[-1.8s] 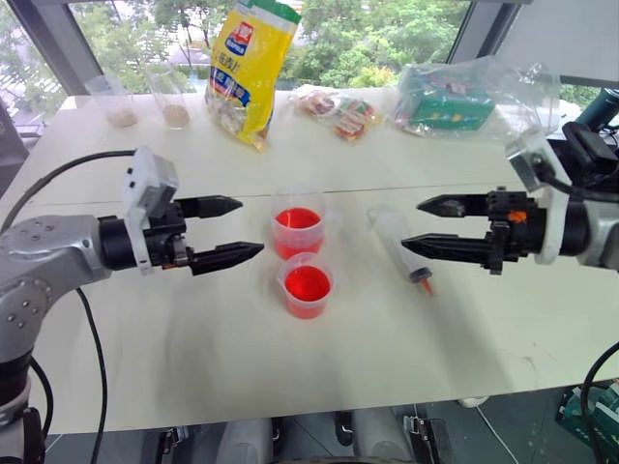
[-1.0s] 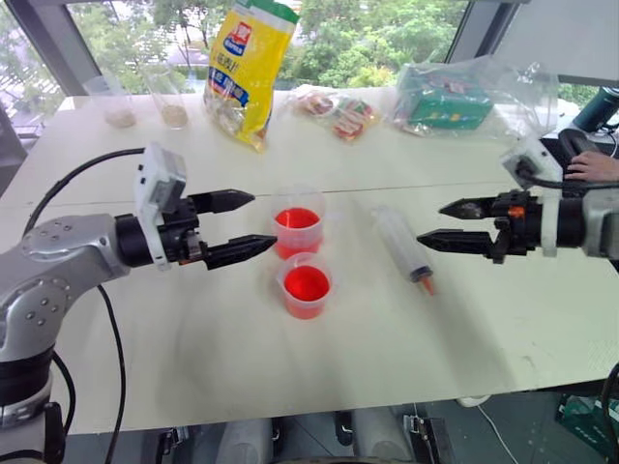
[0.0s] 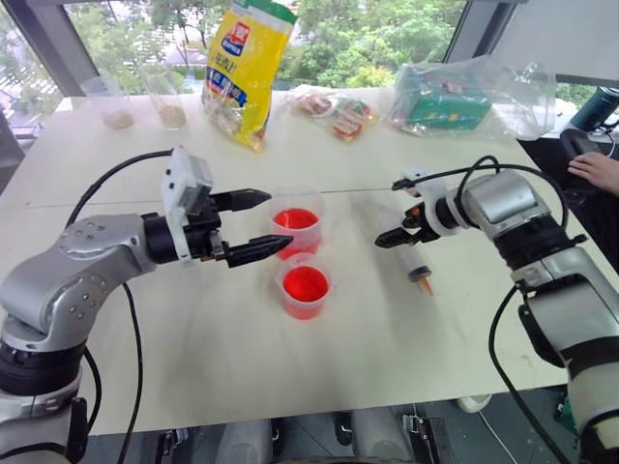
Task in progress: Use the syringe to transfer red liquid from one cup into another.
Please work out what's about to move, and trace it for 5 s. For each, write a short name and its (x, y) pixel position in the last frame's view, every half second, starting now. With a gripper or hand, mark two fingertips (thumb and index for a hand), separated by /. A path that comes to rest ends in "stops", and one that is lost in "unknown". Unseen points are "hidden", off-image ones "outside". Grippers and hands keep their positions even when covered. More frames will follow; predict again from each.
clear plastic syringe: (402, 246) (417, 242) (344, 135) (301, 104) (298, 147) (295, 190) (300, 197) (301, 200) (302, 197) (301, 194) (298, 186)
left gripper: (272, 196)/(294, 238) (272, 192)/(294, 235) (250, 167)/(274, 207) (247, 157)/(270, 195) (266, 155)/(288, 194) (285, 153)/(306, 192) (298, 155)/(313, 183) (303, 159)/(308, 164) (305, 150)/(309, 156) (303, 145)/(308, 150) (293, 139)/(304, 157)
right gripper: (381, 236)/(374, 243) (393, 233)/(387, 241) (335, 111)/(315, 127) (299, 72)/(274, 90) (296, 120)/(273, 137) (293, 168)/(273, 185) (298, 176)/(278, 192) (299, 178)/(277, 195) (301, 174)/(280, 191) (300, 174)/(279, 191) (297, 168)/(276, 185)
human hand: (589, 154)/(574, 158) (590, 157)/(574, 160) (597, 174)/(585, 180) (613, 185)/(604, 189) outside outside (613, 210)/(607, 223) outside outside outside outside

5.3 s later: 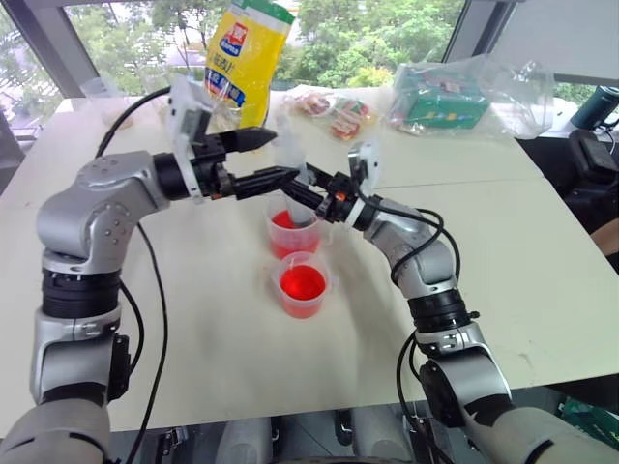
clear plastic syringe: (294, 177) (290, 147) (296, 151) (298, 184) (301, 211) (304, 214) (304, 217) (300, 217) (305, 203) (309, 162) (416, 220)
left gripper: (278, 134)/(300, 171) (245, 133)/(270, 166) (246, 131)/(270, 162) (252, 129)/(273, 161) (263, 130)/(280, 159) (294, 141)/(302, 154) (301, 147)/(306, 154) (293, 147)/(299, 153) (271, 136)/(290, 176) (246, 148)/(267, 181) (258, 177)/(278, 213)
right gripper: (293, 160)/(272, 175) (290, 128)/(266, 144) (296, 134)/(271, 153) (298, 167)/(273, 189) (299, 194)/(276, 218) (302, 195)/(280, 218) (301, 194)/(279, 217) (294, 188)/(271, 210) (303, 174)/(279, 194) (309, 134)/(282, 150) (400, 196)/(391, 200)

